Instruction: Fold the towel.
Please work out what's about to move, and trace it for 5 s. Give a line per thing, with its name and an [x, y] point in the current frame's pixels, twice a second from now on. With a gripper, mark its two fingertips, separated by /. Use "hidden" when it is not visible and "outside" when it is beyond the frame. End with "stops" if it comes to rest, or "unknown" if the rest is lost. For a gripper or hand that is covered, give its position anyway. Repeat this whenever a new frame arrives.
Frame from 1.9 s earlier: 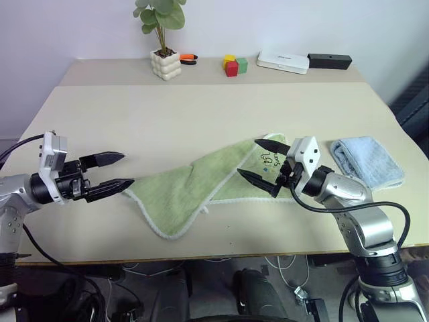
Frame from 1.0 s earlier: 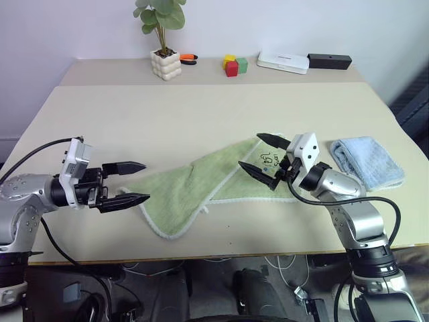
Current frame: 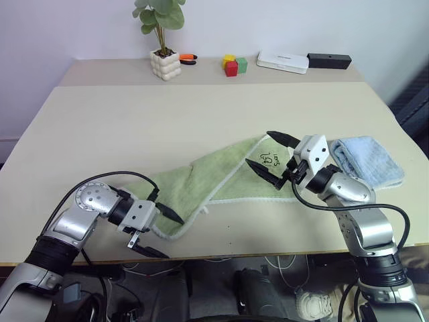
green towel: [212, 182] [212, 182] [217, 179] [223, 177] [225, 176] [225, 175] [217, 172] [202, 111] [195, 129] [201, 153] [204, 158]
left gripper: [184, 223]/[170, 258] [179, 232]/[175, 240] [163, 209]/[163, 213] [142, 190]/[144, 193] [133, 185]/[135, 188] [132, 184]/[134, 186] [130, 159]/[133, 161] [108, 77]/[112, 79] [107, 104]/[110, 106] [114, 145]/[117, 147] [117, 151]/[120, 154]
right gripper: [266, 132]/[245, 158] [266, 129]/[245, 156] [271, 131]/[253, 151] [277, 133]/[263, 143] [274, 134]/[264, 139] [269, 133]/[264, 136] [275, 127]/[272, 129] [288, 68]/[285, 71] [281, 107]/[274, 111] [279, 149]/[272, 163] [281, 151]/[272, 179]

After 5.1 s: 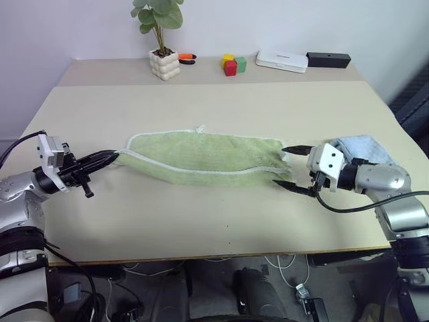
green towel: [204, 158] [204, 158] [203, 155] [195, 119] [195, 116] [200, 162] [201, 171] stops
left gripper: [117, 151]/[120, 154] [123, 150]/[125, 152] [120, 140]/[123, 143] [104, 85]/[107, 88] [96, 88]/[99, 91] [105, 146]/[108, 149] [102, 158]/[105, 161] [107, 149]/[110, 152] [119, 144]/[122, 146] [121, 147]/[124, 149] [118, 137]/[121, 139]
right gripper: [281, 150]/[272, 180] [283, 170]/[280, 175] [291, 161]/[288, 166] [294, 106]/[291, 109] [302, 106]/[299, 110] [298, 167]/[295, 172] [302, 175]/[298, 180] [298, 164]/[295, 168] [290, 158]/[287, 162] [292, 160]/[290, 164] [288, 144]/[286, 149]

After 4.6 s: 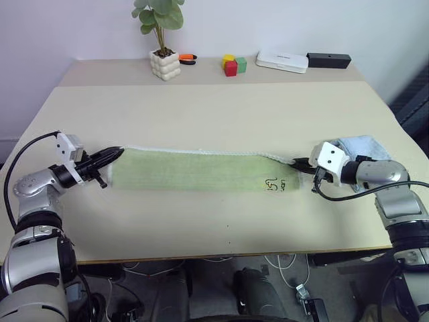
green towel: [202, 171] [203, 172] [203, 172] [204, 172] [204, 172] [204, 172] [204, 172] [204, 172] [204, 172] [204, 172] [211, 173]
left gripper: [122, 147]/[125, 149] [117, 134]/[120, 136] [112, 122]/[116, 124] [135, 127]/[138, 127] [149, 147]/[153, 147] [134, 146]/[146, 146] [125, 143]/[141, 148] [147, 149]/[151, 170] [153, 160]/[150, 179] [150, 165]/[150, 191] [151, 164]/[151, 190]
right gripper: [292, 160]/[289, 164] [287, 141]/[285, 145] [283, 122]/[281, 125] [264, 132]/[261, 134] [266, 155]/[261, 157] [283, 151]/[269, 152] [300, 150]/[278, 149] [292, 183]/[286, 172] [294, 199]/[288, 178] [284, 191]/[280, 168] [288, 181]/[285, 171]

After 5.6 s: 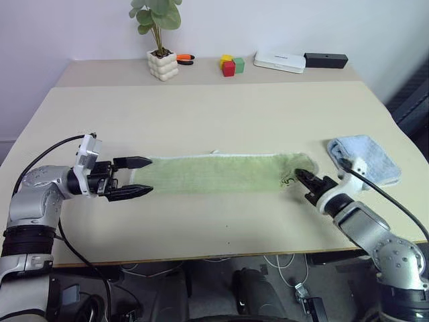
green towel: [222, 173] [207, 172] [196, 172] stops
left gripper: [153, 162]/[153, 188] [154, 163]/[157, 189] [154, 164]/[157, 190] [154, 163]/[157, 190] [153, 163]/[156, 189] [151, 159]/[155, 183] [144, 151]/[151, 169] [137, 143]/[148, 155] [133, 138]/[143, 140] [137, 174]/[143, 166] [131, 196]/[138, 176]
right gripper: [297, 174]/[294, 169] [253, 173]/[251, 172] [224, 175]/[222, 177] [231, 156]/[227, 159] [237, 137]/[232, 140] [236, 133]/[231, 140] [233, 128]/[221, 143] [229, 124]/[212, 147] [234, 121]/[217, 151] [234, 124]/[219, 157] [232, 126]/[217, 158]

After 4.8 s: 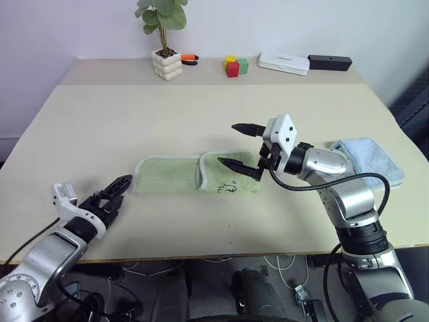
green towel: [196, 173] [196, 173] [196, 173] [198, 172] [183, 167] [198, 164] [200, 170] stops
left gripper: [123, 196]/[132, 176] [141, 197]/[147, 176] [147, 192]/[149, 172] [149, 182]/[150, 176] [143, 152]/[145, 149] [193, 153]/[196, 151] [210, 181]/[212, 182] [209, 180]/[225, 194] [201, 137]/[212, 146] [190, 126]/[195, 127] [197, 138]/[200, 138]
right gripper: [231, 126]/[217, 158] [232, 125]/[218, 158] [234, 125]/[219, 156] [237, 127]/[222, 158] [261, 156]/[250, 186] [268, 155]/[257, 183] [272, 151]/[259, 178] [272, 149]/[259, 176] [259, 118]/[240, 144] [223, 115]/[218, 121] [207, 144]/[204, 146]

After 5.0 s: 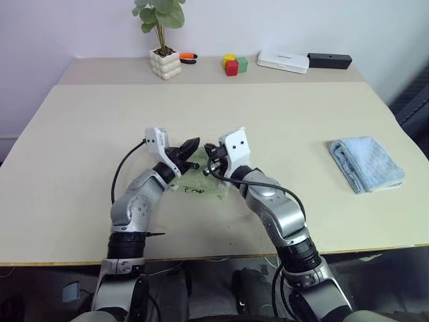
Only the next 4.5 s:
green towel: [199, 171] [198, 172] [198, 172] [198, 172] [197, 172] [198, 172] [200, 172] [208, 170] [212, 170] [194, 153]
left gripper: [197, 138]/[200, 138] [193, 148]/[196, 148] [176, 152]/[180, 152] [168, 152]/[180, 151] [142, 150]/[151, 151] [153, 171]/[158, 163] [166, 180]/[169, 169] [184, 173]/[188, 168] [188, 171]/[191, 169] [169, 152]/[172, 148]
right gripper: [207, 144]/[204, 146] [221, 161]/[218, 163] [222, 162]/[219, 164] [222, 152]/[220, 154] [230, 135]/[227, 138] [228, 137]/[225, 139] stops

